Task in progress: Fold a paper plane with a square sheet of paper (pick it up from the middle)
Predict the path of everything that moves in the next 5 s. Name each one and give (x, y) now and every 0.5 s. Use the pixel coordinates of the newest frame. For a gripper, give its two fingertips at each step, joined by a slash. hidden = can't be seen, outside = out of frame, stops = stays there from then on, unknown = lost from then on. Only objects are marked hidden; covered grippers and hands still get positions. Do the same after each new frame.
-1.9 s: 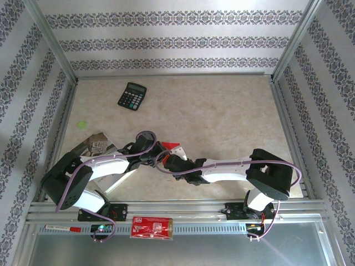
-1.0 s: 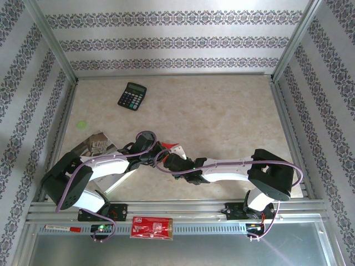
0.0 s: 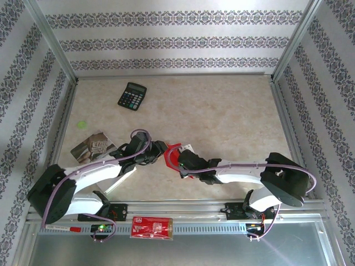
robot's left gripper: (163, 152)/(167, 148) (163, 156)/(163, 156) (169, 157)/(169, 157) (172, 156)/(172, 156) (173, 157)/(173, 157) (172, 157)/(172, 157) (172, 157)/(172, 157) (171, 157)/(171, 157) (174, 151)/(174, 151) (183, 152)/(183, 152) (183, 153)/(183, 153)

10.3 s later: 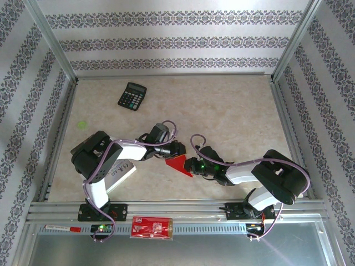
robot's left gripper: (184, 153)/(187, 152) (181, 156)/(183, 155) (179, 157)/(181, 156) stops
robot's right gripper: (184, 165)/(184, 165) (184, 165)/(184, 165) (184, 165)/(184, 165) (184, 166)/(185, 166) (185, 167)/(185, 167) (185, 170)/(185, 170) (187, 171)/(188, 171) (186, 173)/(186, 173) (185, 173)/(186, 173) (185, 176)/(187, 177) (186, 176)/(187, 176)

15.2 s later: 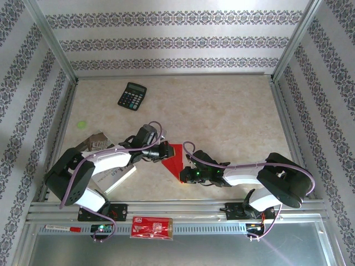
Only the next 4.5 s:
robot's left gripper: (175, 154)/(175, 154) (178, 170)/(178, 170) (179, 172)/(179, 172) (178, 171)/(178, 171) (175, 167)/(175, 167) (172, 158)/(172, 158) (171, 149)/(171, 149) (169, 140)/(169, 140) (160, 136)/(164, 134) (175, 154)/(176, 153)
robot's right gripper: (180, 178)/(180, 178) (180, 177)/(180, 177) (180, 178)/(180, 178) (180, 178)/(180, 178) (180, 178)/(180, 178) (180, 178)/(180, 178) (180, 178)/(180, 178) (180, 178)/(180, 178) (188, 177)/(188, 177) (183, 166)/(184, 166)

